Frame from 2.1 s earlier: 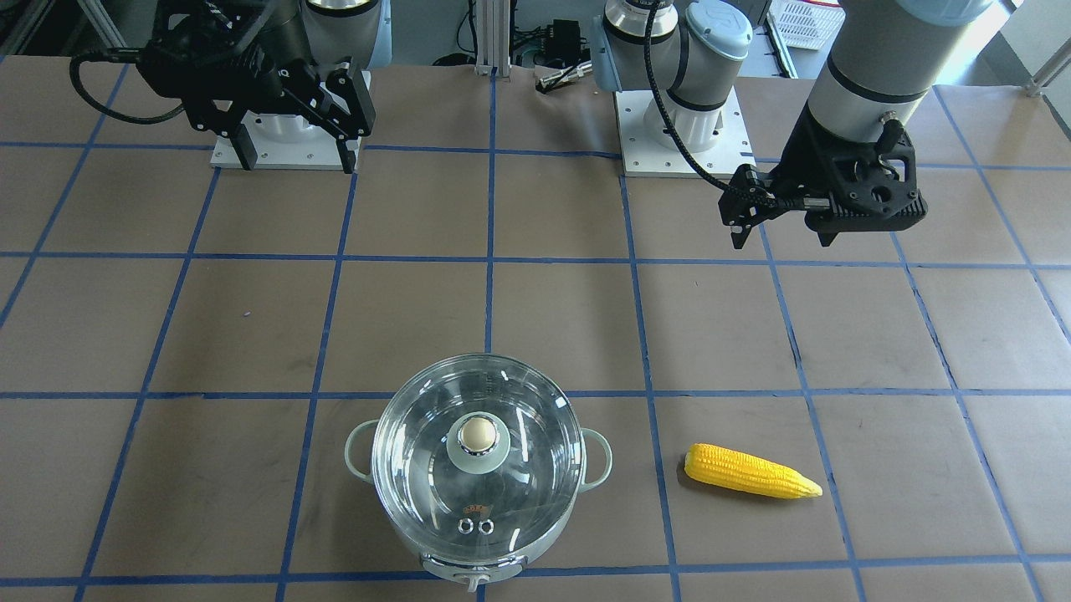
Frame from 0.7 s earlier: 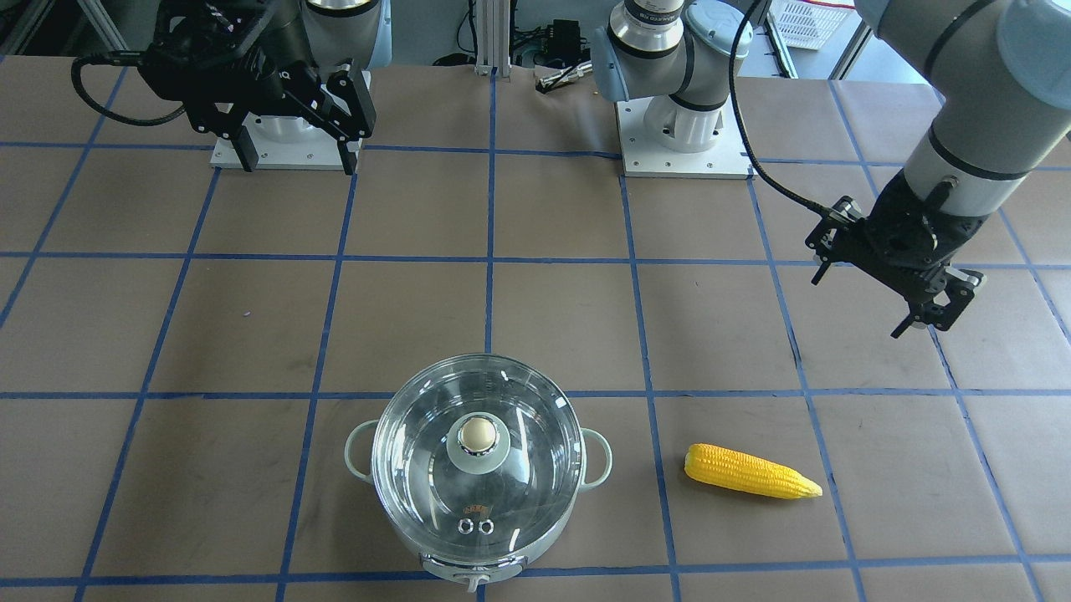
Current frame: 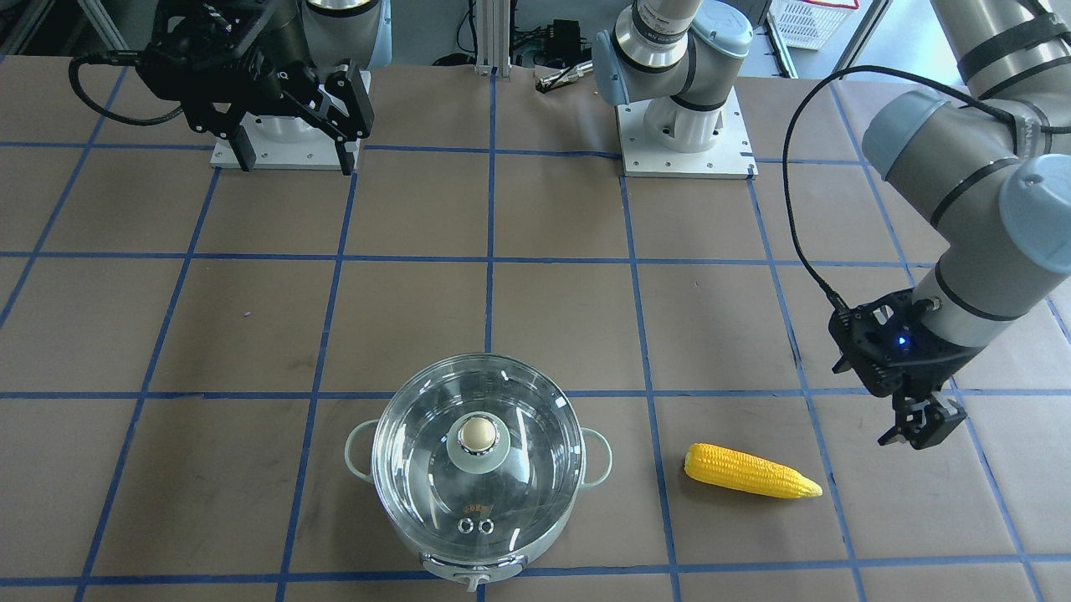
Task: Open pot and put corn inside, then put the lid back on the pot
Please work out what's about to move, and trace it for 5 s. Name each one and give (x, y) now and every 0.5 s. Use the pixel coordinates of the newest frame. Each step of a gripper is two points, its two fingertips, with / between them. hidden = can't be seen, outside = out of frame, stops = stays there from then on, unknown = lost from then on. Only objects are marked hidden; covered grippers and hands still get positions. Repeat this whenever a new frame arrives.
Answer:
yellow corn cob: (750, 472) (750, 472) (750, 472) (750, 472) (753, 470) (762, 466) (771, 461) (777, 442) (783, 424) stops
robot's left gripper: (877, 447)/(836, 382) (818, 489)/(802, 423) (784, 502)/(777, 440) (767, 506)/(762, 445) (760, 507)/(756, 448) (760, 501)/(759, 474) (794, 482)/(789, 454) (839, 439)/(826, 417) (823, 422)/(805, 401) (808, 419)/(788, 399) (804, 420)/(784, 400)
robot's right gripper: (348, 178)/(257, 173) (346, 179)/(255, 174) (346, 179)/(255, 173) (345, 180)/(254, 174) (348, 180)/(256, 174) (346, 180)/(255, 174) (348, 177)/(257, 171) (356, 209)/(263, 209) (387, 333)/(291, 337) (497, 425)/(414, 425) (519, 440)/(444, 444)

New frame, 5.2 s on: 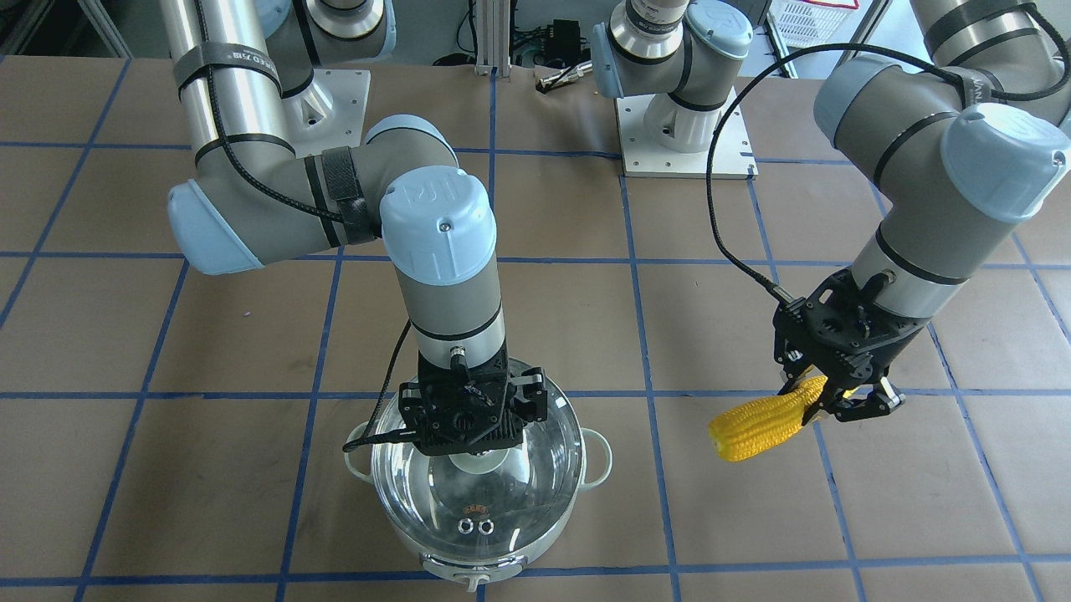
yellow corn cob: (778, 420) (767, 416) (755, 412) (692, 414) (588, 420) (506, 427) (469, 435) (470, 449) (472, 463) stops
glass pot lid with knob: (479, 447) (465, 443) (451, 440) (397, 395) (311, 317) (256, 267) (254, 266) (255, 275) (256, 284) (333, 335) (413, 389)
robot's left gripper: (803, 420)/(783, 401) (802, 421)/(782, 402) (792, 418)/(772, 398) (728, 408)/(710, 388) (632, 416)/(617, 395) (510, 441)/(503, 421) (477, 452)/(472, 432) (483, 461)/(469, 421) (526, 439)/(489, 377) (660, 399)/(590, 348) (761, 323)/(675, 296)
robot's right gripper: (516, 441)/(446, 448) (502, 443)/(455, 449) (484, 439)/(441, 444) (405, 359)/(356, 367) (292, 271)/(240, 279) (279, 244)/(228, 252) (277, 244)/(225, 251) (278, 245)/(226, 252) (279, 261)/(228, 269) (342, 340)/(292, 345) (471, 398)/(426, 400)

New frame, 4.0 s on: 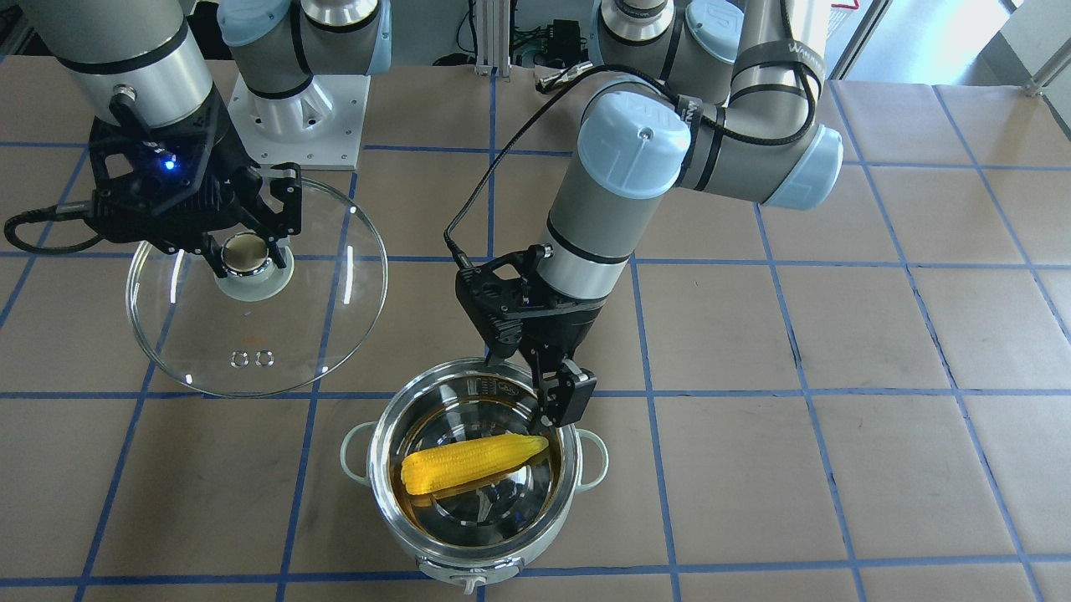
glass pot lid with knob: (256, 284) (336, 338) (417, 391) (473, 431) (475, 441) (476, 449) stops
robot's left gripper: (529, 436)/(491, 374) (667, 396)/(596, 346) (764, 319)/(677, 293) (796, 283)/(709, 274) (800, 273)/(713, 266) (791, 270)/(707, 263) (785, 270)/(703, 263) stops
robot's right gripper: (279, 263)/(228, 271) (349, 344)/(299, 349) (474, 399)/(430, 401) (495, 421)/(452, 423) (498, 436)/(456, 439) (496, 443)/(454, 447) stops

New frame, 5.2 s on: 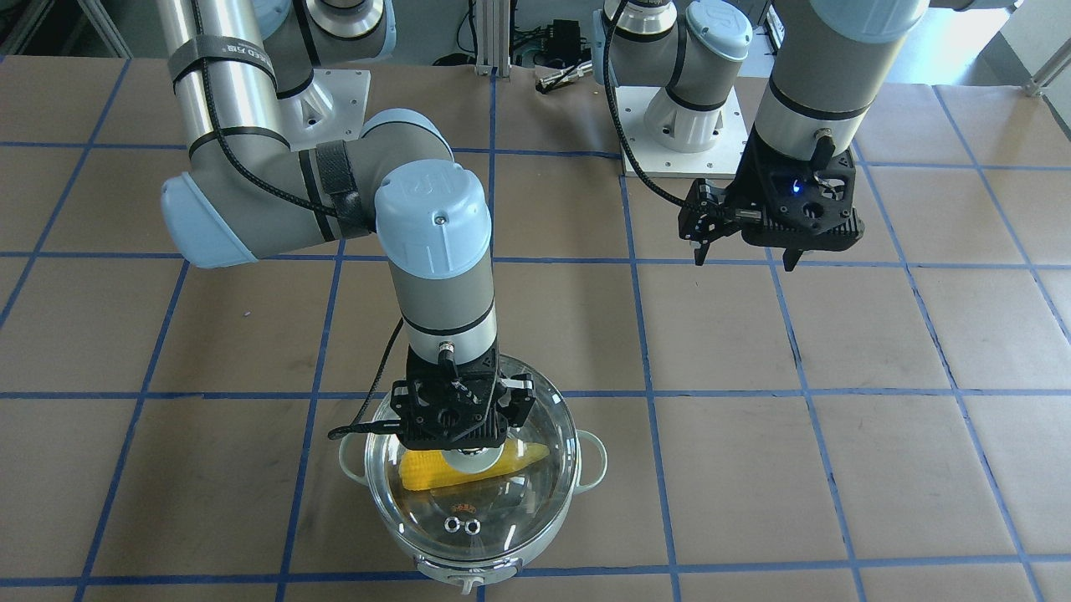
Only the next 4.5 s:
robot's left gripper: (781, 266)/(700, 262) (780, 266)/(699, 262) (783, 263)/(702, 259) (781, 256)/(701, 252) (795, 254)/(715, 252) (794, 253)/(714, 250) (798, 251)/(718, 249) (786, 250)/(707, 247) (786, 219)/(706, 218) (788, 185)/(708, 183)
robot's right gripper: (491, 446)/(449, 447) (491, 446)/(449, 448) (491, 447)/(450, 449) (492, 448)/(450, 450) (498, 446)/(442, 449) (488, 379)/(406, 384) (377, 259)/(291, 257) (356, 187)/(267, 186) stops

